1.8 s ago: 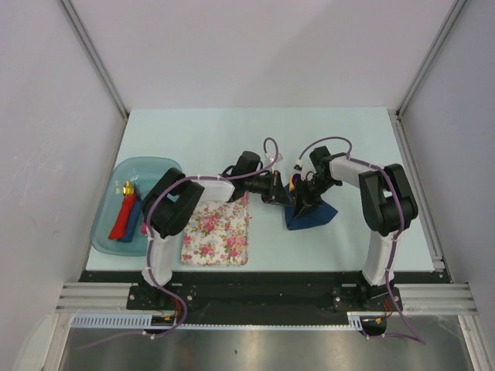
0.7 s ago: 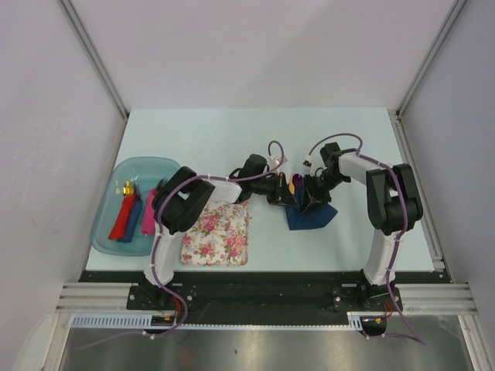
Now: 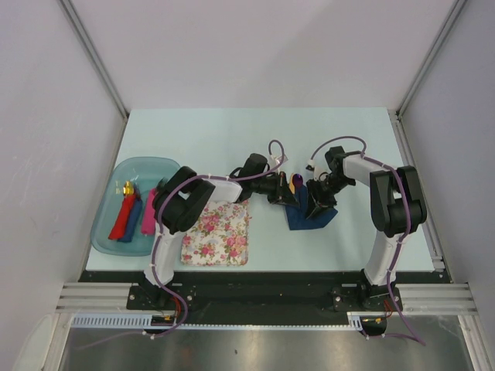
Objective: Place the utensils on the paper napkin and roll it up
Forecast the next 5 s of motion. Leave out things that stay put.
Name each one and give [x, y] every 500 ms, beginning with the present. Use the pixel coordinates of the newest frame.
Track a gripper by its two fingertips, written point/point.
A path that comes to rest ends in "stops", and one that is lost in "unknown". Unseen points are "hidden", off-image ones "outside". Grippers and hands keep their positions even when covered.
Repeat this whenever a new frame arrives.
robot's left gripper: [299, 205]/[299, 205] [300, 204]/[300, 204] [305, 204]/[305, 204] [305, 208]/[305, 208] [305, 208]/[305, 208] [305, 207]/[305, 207] [305, 207]/[306, 207] [302, 195]/[307, 193] [300, 199]/[302, 198] [300, 202]/[302, 201] [303, 206]/[304, 206]

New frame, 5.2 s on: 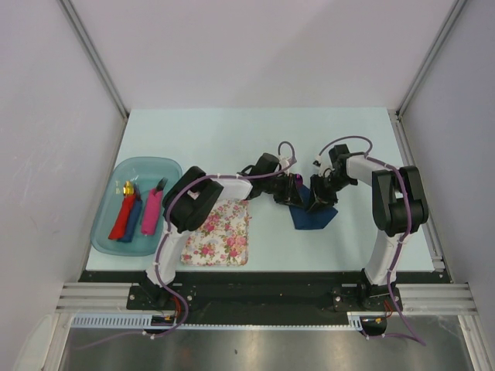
robot's left gripper: [303, 206]/[304, 206] [303, 205]/[304, 205] [304, 193]/[308, 193] [305, 197]/[308, 197] [306, 197]/[309, 198] [306, 196]/[309, 197] [303, 201]/[304, 201] [303, 201]/[304, 201] [303, 201]/[304, 201] [304, 200]/[305, 201] [304, 208]/[304, 208]
robot's right gripper: [307, 211]/[312, 212] [309, 206]/[313, 207] [313, 207]/[313, 207] [313, 207]/[313, 207] [313, 207]/[313, 207] [315, 209]/[315, 209] [315, 209]/[315, 209] [315, 201]/[321, 202] [309, 202]/[311, 202] [310, 209]/[311, 209] [310, 209]/[311, 209]

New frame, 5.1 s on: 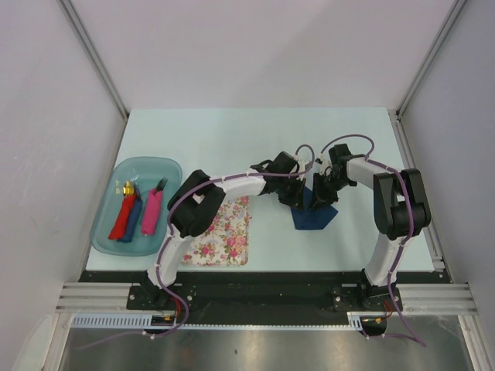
robot's right gripper: [310, 209]/[311, 209] [310, 209]/[311, 209] [317, 199]/[331, 202] [323, 209]/[340, 215] [311, 205]/[319, 212] [307, 210]/[307, 210] [310, 201]/[312, 202] [305, 202]/[305, 202] [305, 207]/[305, 207] stops

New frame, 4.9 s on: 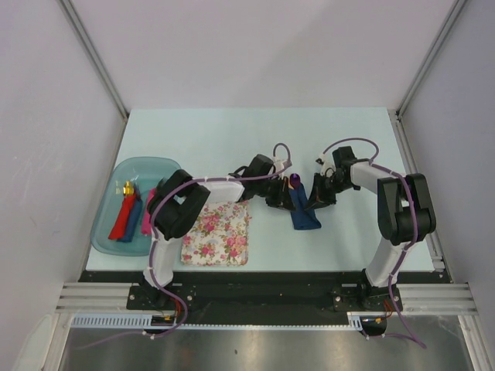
robot's left gripper: [296, 210]/[296, 210] [299, 213]/[299, 213] [299, 213]/[299, 213] [300, 213]/[300, 213] [300, 213]/[300, 213] [299, 213]/[299, 213] [298, 210]/[298, 210] [298, 197]/[298, 197] [297, 212]/[297, 212] [298, 221]/[298, 221] [299, 221]/[299, 221]
robot's right gripper: [306, 209]/[306, 209] [303, 208]/[303, 208] [298, 204]/[300, 206] [304, 208]/[317, 214] [316, 211]/[317, 211] [300, 210]/[300, 210] [301, 215]/[301, 215] [301, 215]/[301, 215] [301, 215]/[301, 215] [301, 215]/[301, 215] [294, 204]/[294, 204]

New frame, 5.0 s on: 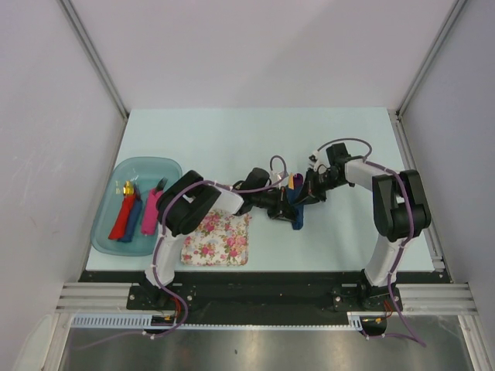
robot's left gripper: [299, 221]/[299, 221] [298, 221]/[298, 221] [297, 219]/[298, 219] [286, 192]/[287, 192] [292, 195]/[292, 195] [294, 194]/[294, 194] [294, 194]/[294, 194] [294, 194]/[294, 194] [293, 194]/[293, 194] [282, 191]/[282, 191] [294, 188]/[294, 188]
robot's right gripper: [294, 204]/[294, 204] [293, 208]/[293, 208] [294, 211]/[294, 211] [294, 212]/[294, 212] [293, 212]/[293, 212] [290, 210]/[290, 210] [291, 205]/[291, 205] [288, 209]/[288, 209] [287, 214]/[287, 214] [285, 213]/[288, 214] [282, 210]/[288, 214]

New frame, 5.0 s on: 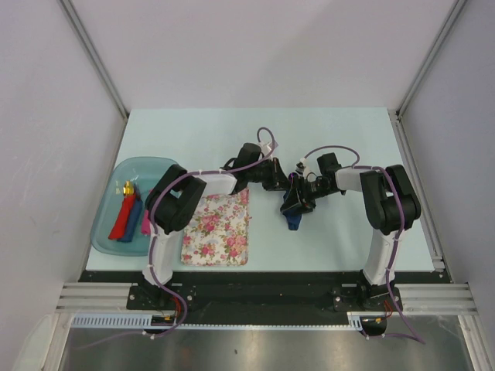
robot's left gripper: [294, 188]/[294, 188] [292, 201]/[292, 201] [288, 201]/[288, 201] [292, 198]/[292, 198] [292, 198]/[292, 198] [292, 198]/[292, 198] [292, 198]/[292, 198] [293, 198]/[293, 198] [293, 205]/[293, 205] [290, 214]/[290, 214] [290, 214]/[290, 214]
robot's right gripper: [282, 210]/[288, 214] [280, 208]/[289, 214] [283, 210]/[289, 214] [286, 211]/[290, 214] [289, 211]/[292, 214] [291, 202]/[293, 203] [292, 216]/[293, 217] [296, 225]/[297, 226] [297, 225]/[298, 226] [297, 224]/[298, 226] [293, 218]/[295, 219]

